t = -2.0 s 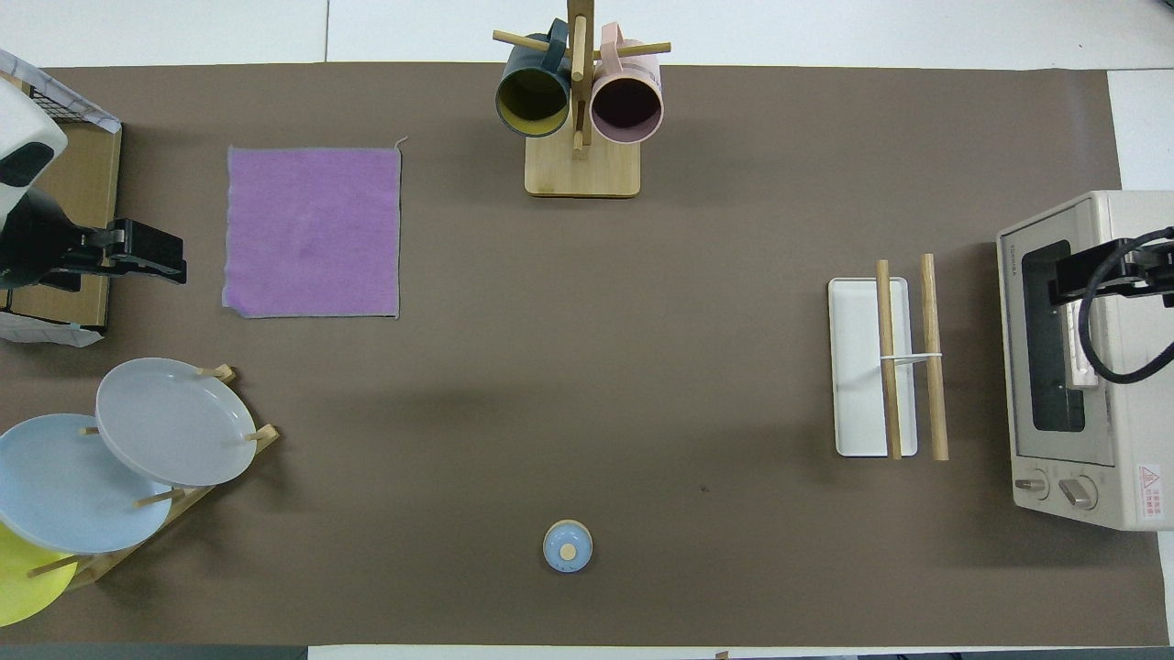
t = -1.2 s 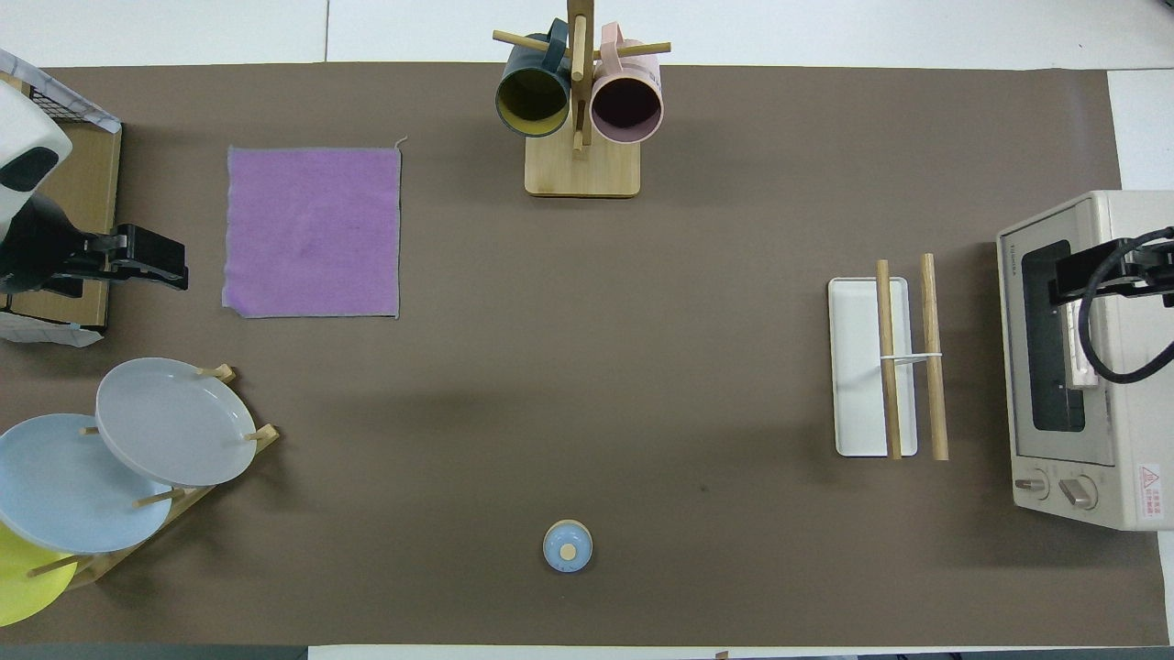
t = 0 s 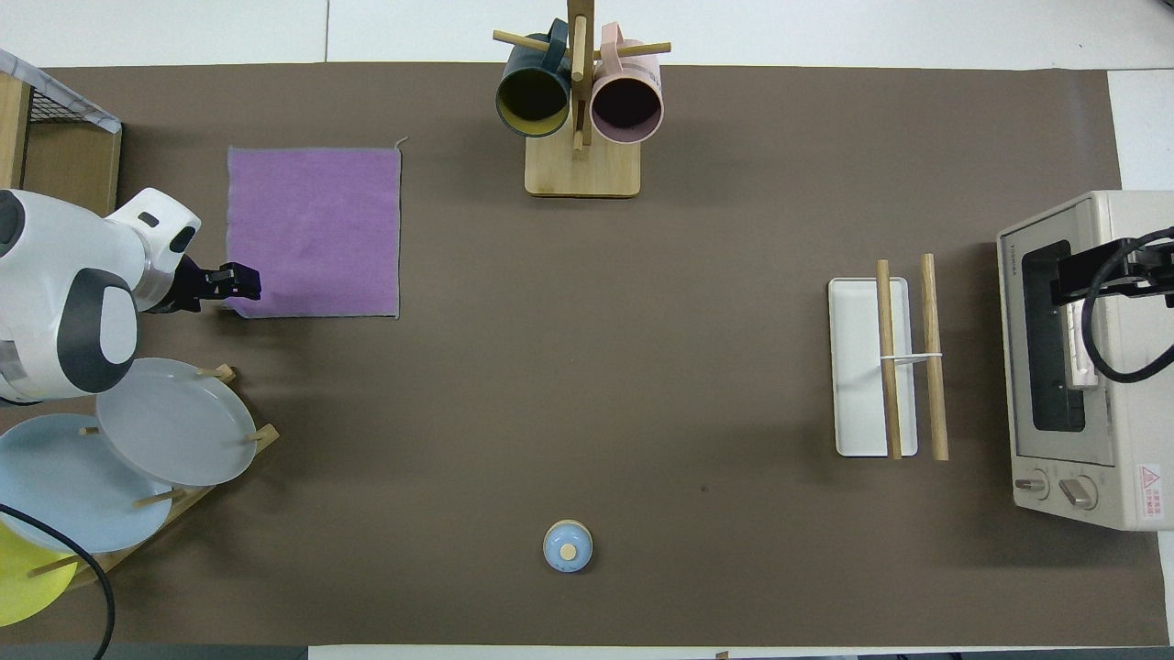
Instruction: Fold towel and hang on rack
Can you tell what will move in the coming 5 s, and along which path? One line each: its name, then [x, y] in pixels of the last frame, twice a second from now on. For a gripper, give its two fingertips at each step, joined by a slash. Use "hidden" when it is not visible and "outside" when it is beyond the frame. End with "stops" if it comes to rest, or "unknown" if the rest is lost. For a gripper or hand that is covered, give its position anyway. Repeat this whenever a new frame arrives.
purple and gray towel: [312, 231] [312, 231] [312, 231] [312, 231] [312, 231] [317, 231] [332, 229] [362, 235] [375, 246] stops
robot's left gripper: [251, 290]/[195, 302] [246, 289]/[210, 304] [233, 283]/[204, 296] [235, 288]/[215, 297] [226, 294]/[226, 294] [230, 290]/[229, 290] [289, 265]/[288, 264] [408, 305]/[407, 304] [420, 306]/[377, 296] [366, 273]/[305, 271] [366, 279]/[319, 280]

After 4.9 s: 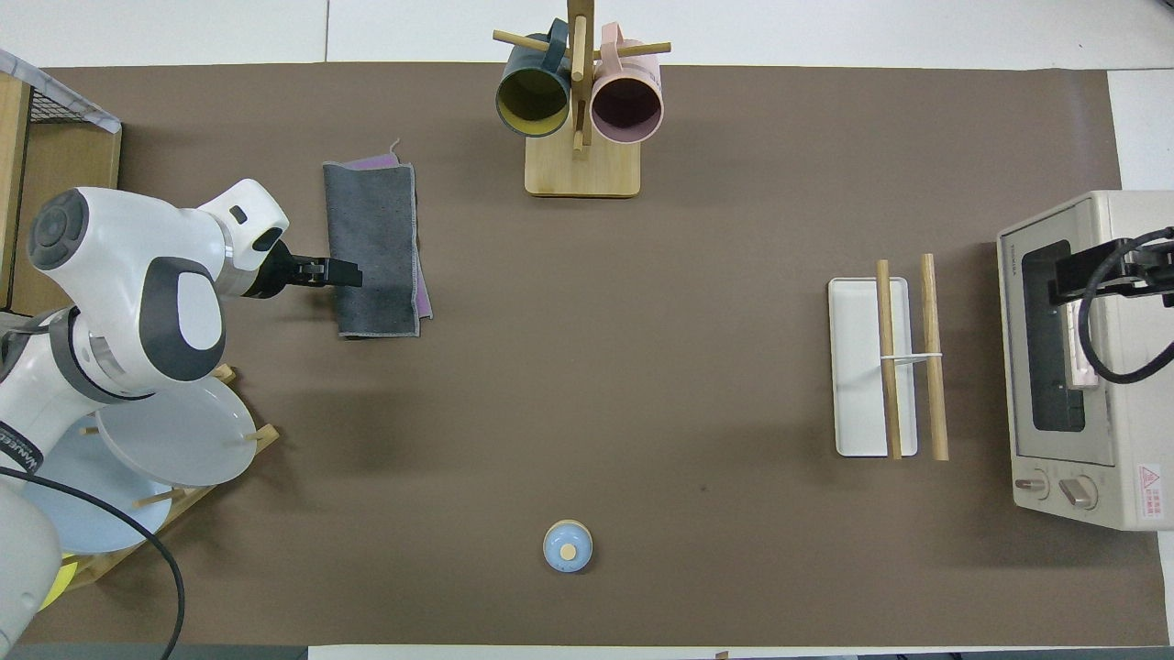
purple and gray towel: [376, 247] [376, 247] [376, 247] [379, 246] [377, 241] [429, 255] [482, 275] [530, 272] [575, 288] stops
robot's left gripper: [362, 278]/[312, 279] [367, 280]/[326, 281] [362, 279]/[334, 280] [352, 279]/[351, 279] [356, 249]/[355, 250] [411, 240]/[410, 242] [475, 240]/[475, 242] [514, 232]/[515, 234] [555, 246]/[556, 248] stops
robot's right gripper: [1172, 290]/[1063, 289] [1172, 290]/[1063, 289] [1172, 290]/[1063, 289] [1172, 290]/[1063, 289] [1169, 292]/[1061, 291] [1006, 285]/[934, 244] [802, 291]/[775, 201] [692, 309]/[695, 208] [602, 331]/[611, 228] [602, 317]/[609, 223] [586, 299]/[587, 247]

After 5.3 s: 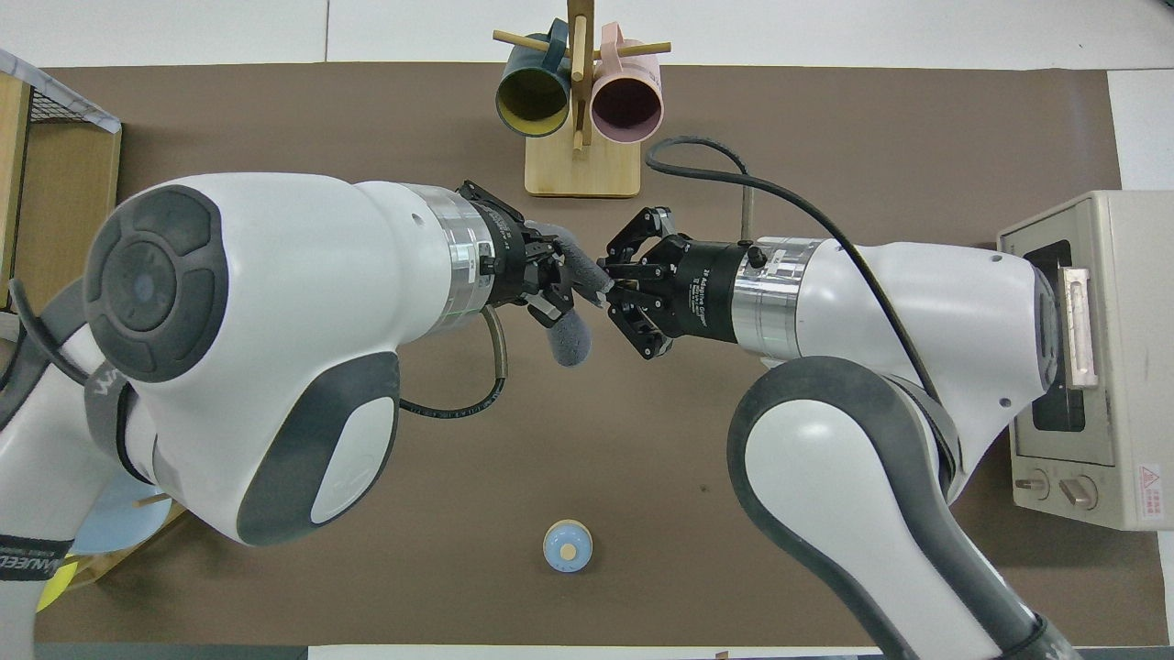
purple and gray towel: [574, 288] [569, 289] [600, 302] [710, 329] [859, 351] [901, 352] [913, 356] [893, 359] stops
robot's left gripper: [553, 245]/[554, 246] [544, 239]/[552, 250] [512, 209]/[567, 286] [396, 153]/[430, 245] [265, 136]/[258, 226] [213, 160]/[161, 228] [191, 229]/[100, 250] [182, 315]/[85, 321] [188, 308]/[91, 311] stops
robot's right gripper: [584, 276]/[584, 270] [584, 274]/[584, 272] [618, 305]/[617, 304] [788, 316]/[786, 315] [941, 317]/[940, 317] [1035, 332]/[1033, 332] [1039, 343]/[1031, 344] [1081, 338]/[1001, 345] [1142, 311]/[1039, 314] [1167, 304]/[1060, 307] [1150, 290]/[1045, 293]

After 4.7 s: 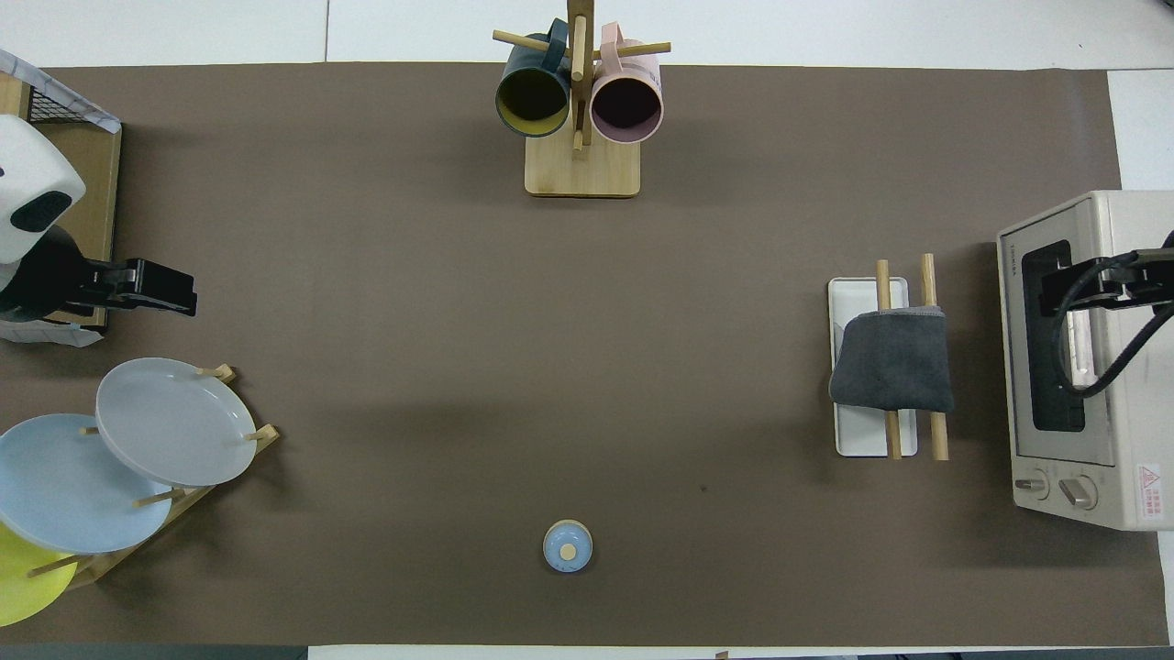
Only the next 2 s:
robot's right gripper: [1160, 297]/[1054, 300] [1163, 286]/[1056, 289] outside/[1067, 283] outside/[1091, 281] outside/[1076, 285]

